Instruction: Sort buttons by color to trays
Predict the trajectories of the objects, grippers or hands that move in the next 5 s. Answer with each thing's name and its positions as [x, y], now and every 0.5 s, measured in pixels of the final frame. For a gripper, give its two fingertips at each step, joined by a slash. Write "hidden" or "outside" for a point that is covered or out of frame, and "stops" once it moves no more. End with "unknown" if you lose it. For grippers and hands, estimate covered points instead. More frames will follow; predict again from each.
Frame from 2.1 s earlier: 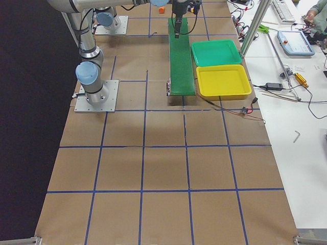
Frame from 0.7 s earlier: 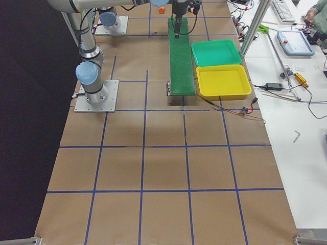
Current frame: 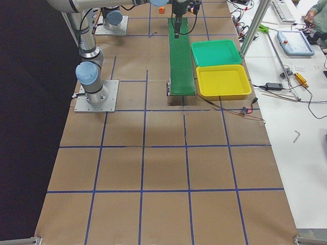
robot's left gripper: outside outside outside [164, 3]/[155, 3] [165, 9]/[156, 8] [163, 11]/[158, 10] [167, 8]/[162, 8] [176, 3]/[170, 3] [179, 8]/[173, 8] [178, 17]/[172, 16] [178, 24]/[172, 24]

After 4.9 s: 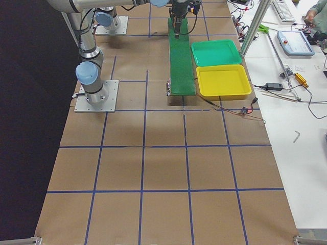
orange cylinder: hidden hidden hidden hidden [178, 37] [178, 41] [179, 45] [179, 49] [179, 54] [180, 59] [180, 64]
robot's left gripper: [178, 24]/[172, 23] [180, 24]/[173, 24] [183, 17]/[172, 17] [185, 6]/[175, 7] [189, 1]/[181, 3] [194, 3]/[186, 6] [193, 8]/[186, 11] [191, 11]/[187, 13] [190, 7]/[187, 8] [189, 12]/[185, 12] [179, 21]/[176, 21]
robot's right gripper: [178, 28]/[177, 38] [178, 29]/[177, 38] [178, 29]/[177, 38] [176, 29]/[179, 39] [170, 33]/[180, 41] [168, 38]/[182, 43] [171, 47]/[186, 47] [172, 48]/[188, 48] [173, 47]/[188, 47] [173, 45]/[188, 45] [170, 46]/[184, 46]

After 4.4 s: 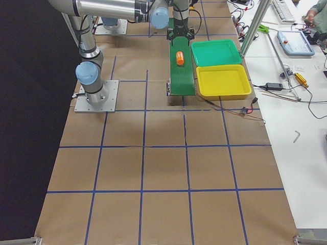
orange cylinder: [180, 58] [180, 63] [180, 68] [181, 74] [181, 80] [181, 86] [182, 100] [183, 114] stops
yellow push button: [190, 8] hidden hidden hidden hidden hidden hidden [177, 44] [177, 48] [177, 52] [178, 57]
robot's left gripper: [189, 10]/[186, 10] [181, 20]/[177, 20] [176, 25]/[172, 24] [183, 17]/[173, 16] [185, 7]/[175, 7] [186, 6]/[176, 5] [186, 7]/[177, 5] [186, 10]/[177, 9] [185, 9]/[180, 8] [185, 12]/[180, 11] [181, 23]/[176, 22]
robot's right gripper: [173, 45]/[188, 45] [170, 46]/[185, 46] [168, 45]/[183, 47] [168, 46]/[183, 48] [169, 48]/[183, 48] [169, 47]/[184, 48] [169, 48]/[183, 49] [171, 48]/[185, 49] [173, 50]/[185, 51] [173, 51]/[185, 52] [171, 55]/[183, 56]

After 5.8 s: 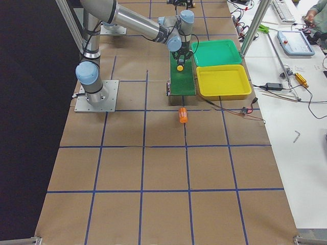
orange cylinder: hidden hidden hidden hidden hidden hidden [181, 52] [181, 57] [182, 61] [182, 67] [182, 72]
yellow push button: [180, 66] [192, 68] [205, 70] [215, 73] [218, 76] [218, 78] stops
robot's left gripper: [185, 12]/[174, 12] [181, 0]/[173, 2] outside/[174, 0] outside/[173, 4] [172, 2]/[171, 5] [174, 1]/[173, 3] [180, 3]/[177, 4] [183, 12]/[179, 13] [181, 24]/[177, 24] [184, 22]/[176, 22] [184, 6]/[175, 9]
robot's right gripper: [178, 63]/[183, 64] [182, 69]/[188, 68] [198, 67]/[204, 66] [213, 71]/[218, 70] [215, 74]/[221, 72] [211, 66]/[224, 64] [194, 54]/[208, 54] [173, 50]/[187, 51] [173, 48]/[187, 48] [174, 46]/[188, 46] [170, 46]/[185, 47]

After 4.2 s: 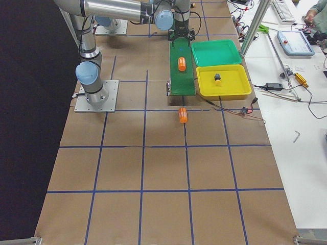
orange cylinder: [183, 115] [183, 115] [183, 115] [183, 115] [183, 116] [183, 117] [180, 117] [175, 118] [173, 118] stops
orange cylinder: [182, 64] [182, 69] [183, 75] [183, 81] [184, 92] [185, 102] [188, 107] [193, 110] stops
green push button: hidden hidden hidden hidden hidden [181, 47] [182, 50] [182, 54] [182, 59] [182, 63] [184, 67]
robot's left gripper: [181, 26]/[176, 26] [185, 14]/[176, 16] [182, 2]/[175, 5] outside/[175, 3] outside/[178, 4] [180, 4]/[178, 7] [180, 2]/[179, 4] [182, 0]/[180, 2] [182, 14]/[178, 15] [178, 26]/[175, 26] [182, 22]/[173, 23]
robot's right gripper: [174, 46]/[188, 46] [172, 46]/[187, 46] [170, 47]/[184, 48] [169, 49]/[183, 50] [170, 49]/[184, 50] [172, 51]/[186, 51] [175, 53]/[188, 53] [177, 54]/[190, 53] [175, 57]/[187, 57] [175, 60]/[187, 60] [181, 67]/[187, 67]

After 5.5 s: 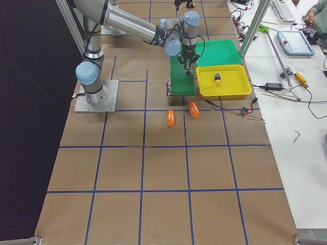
green push button: [188, 70] [197, 63] [205, 57] [212, 52] [211, 54] [210, 56] stops
green push button: hidden hidden hidden [179, 46] [180, 51] [180, 55] [180, 60] [181, 65] [183, 67] [188, 68] [192, 69]
yellow push button: [190, 6] [190, 6] [190, 6] [190, 6] hidden hidden hidden [181, 14] hidden hidden hidden
robot's left gripper: [185, 9]/[176, 12] [187, 2]/[180, 6] [189, 0]/[186, 6] [189, 4]/[187, 9] [189, 6]/[188, 8] [188, 1]/[186, 4] [184, 3]/[181, 4] [183, 10]/[178, 11] [179, 19]/[175, 19] [180, 22]/[174, 22] [182, 15]/[172, 16]
robot's right gripper: [185, 68]/[190, 68] [198, 58]/[203, 58] [211, 50]/[215, 50] [208, 50]/[214, 49] [203, 47]/[215, 46] [191, 48]/[204, 49] [180, 52]/[193, 52] [178, 62]/[191, 62] [176, 69]/[189, 68] [181, 76]/[186, 76] [187, 73]/[192, 72]

